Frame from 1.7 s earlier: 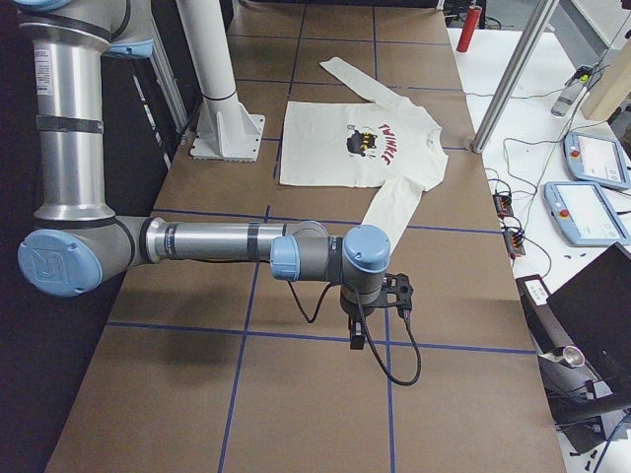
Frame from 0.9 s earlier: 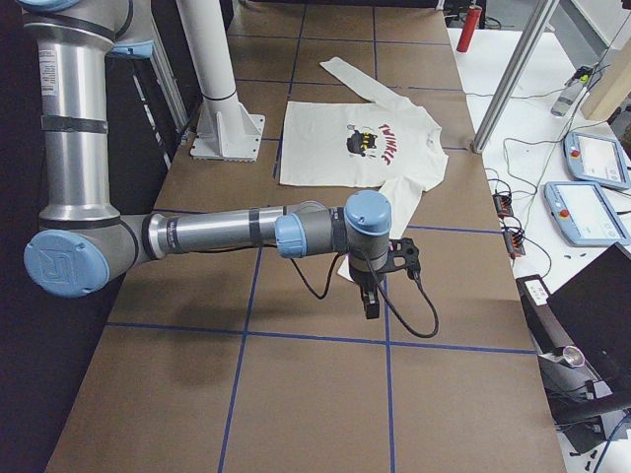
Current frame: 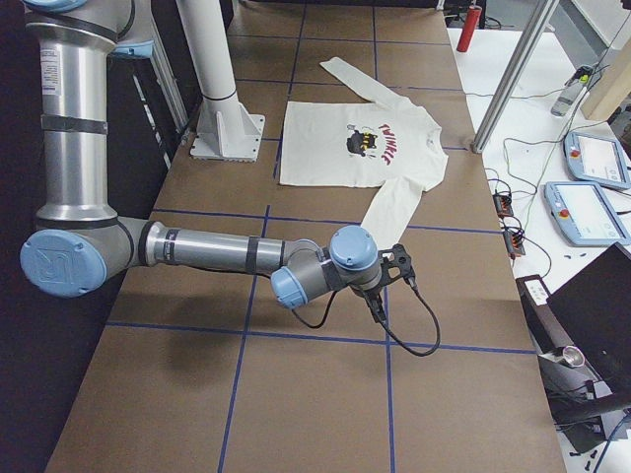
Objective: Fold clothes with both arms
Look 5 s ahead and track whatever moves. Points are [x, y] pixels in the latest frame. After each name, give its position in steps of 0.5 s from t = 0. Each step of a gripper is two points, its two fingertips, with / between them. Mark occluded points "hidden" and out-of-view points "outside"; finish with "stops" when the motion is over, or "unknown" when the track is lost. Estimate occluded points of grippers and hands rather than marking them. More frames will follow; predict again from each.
robot's right gripper: [368, 280]/[378, 312] [361, 268]/[362, 296] [367, 276]/[367, 292] [371, 280]/[372, 293] [375, 278]/[375, 290] [374, 278]/[375, 289] [372, 279]/[372, 291] [370, 281]/[371, 293] [372, 285]/[372, 285] [375, 268]/[375, 268] [385, 205]/[385, 205]

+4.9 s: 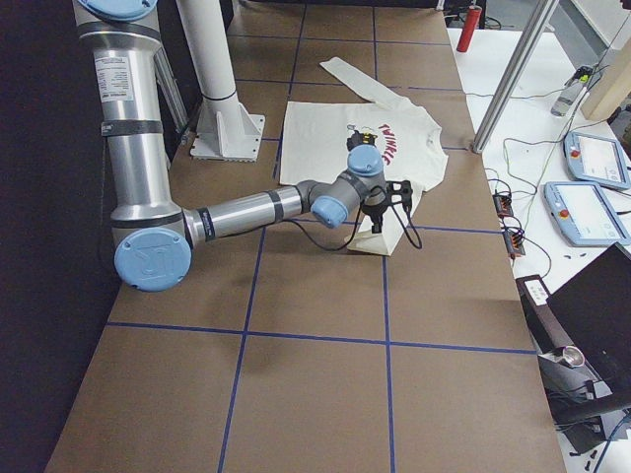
robot's left gripper: outside outside outside outside outside outside outside [381, 13]/[368, 19] [353, 27]/[341, 34] [341, 44]/[328, 51] [335, 54]/[321, 62]
robot's right gripper: [380, 230]/[380, 230] [399, 138]/[399, 138] [408, 83]/[408, 83] [397, 83]/[397, 83] [388, 81]/[388, 81] [392, 69]/[391, 78] [411, 64]/[409, 80] [429, 108]/[432, 124] [429, 157]/[439, 177] [418, 177]/[428, 199] [415, 182]/[425, 204]

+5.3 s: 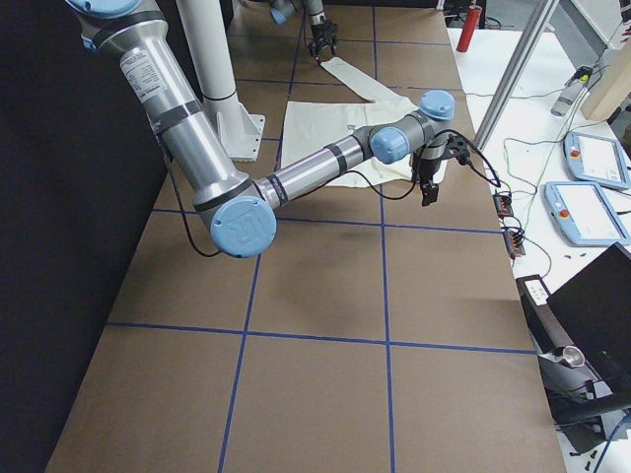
robot's left gripper: [334, 56]/[320, 64] [331, 59]/[318, 66] [329, 62]/[319, 68] [328, 64]/[327, 65] [340, 61]/[339, 61] [378, 57]/[377, 57] [404, 56]/[404, 57] [414, 76]/[413, 76] [401, 119]/[401, 119] [399, 130]/[397, 133] [396, 126]/[387, 138]
robot's right gripper: [415, 182]/[425, 205] [414, 184]/[424, 206] [414, 182]/[424, 205] [414, 180]/[424, 203] [413, 183]/[423, 206] [411, 215]/[425, 238] [404, 243]/[420, 268] stops

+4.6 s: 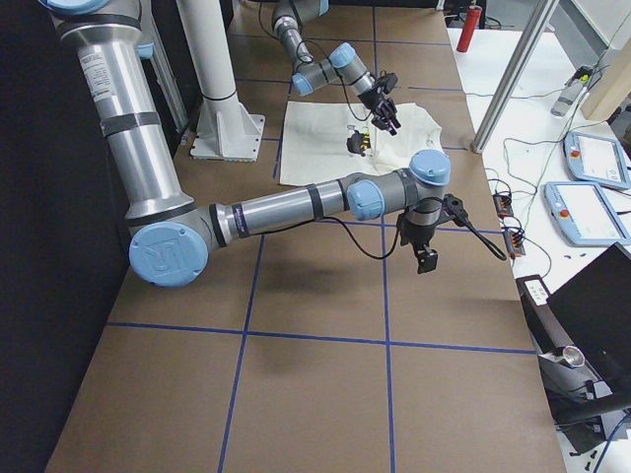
robot's left gripper: [399, 129]/[396, 134] [395, 126]/[387, 138] [391, 119]/[383, 130] [378, 101]/[369, 111] [368, 83]/[359, 92] [373, 69]/[364, 77] [383, 53]/[374, 62] stops
robot's right gripper: [405, 246]/[421, 271] [405, 241]/[420, 267] [400, 209]/[408, 234] [382, 176]/[384, 200] [359, 155]/[356, 177] [363, 138]/[361, 157] [382, 129]/[381, 144] [384, 137]/[386, 147] [380, 142]/[383, 147] [378, 150]/[382, 153] [376, 153]/[379, 155]

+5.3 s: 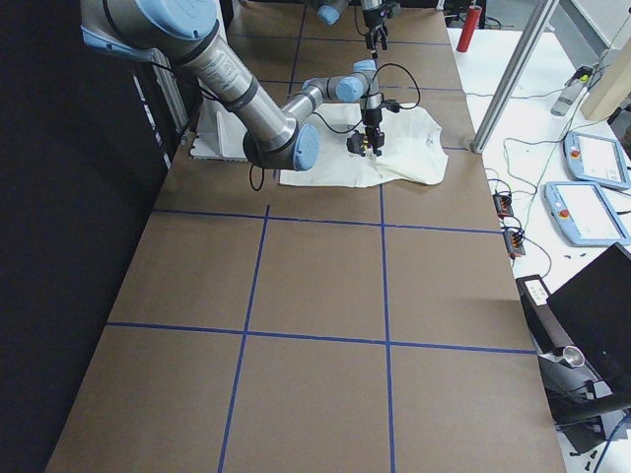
robot's right gripper: [376, 154]/[379, 156] [378, 154]/[380, 155] [379, 153]/[381, 155] [377, 155]/[381, 158] [379, 155]/[381, 156] [383, 151]/[383, 151] [389, 163]/[389, 163] [389, 174]/[389, 174] [388, 180]/[388, 180] [390, 163]/[394, 171] [379, 143]/[379, 159]

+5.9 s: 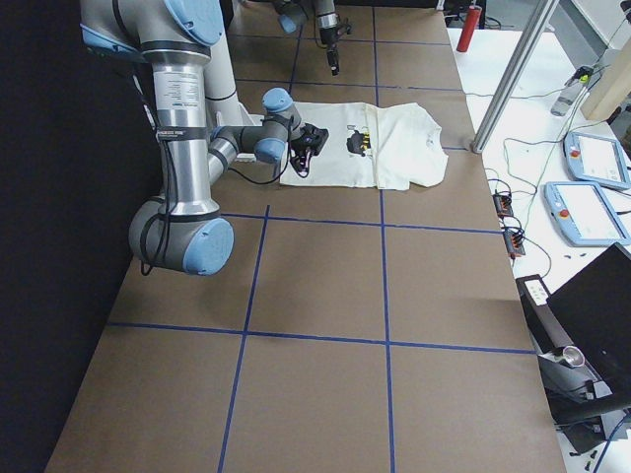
robot's left gripper: [337, 73]/[335, 76] [311, 91]/[311, 94] [297, 99]/[297, 102] [293, 101]/[293, 104] stops

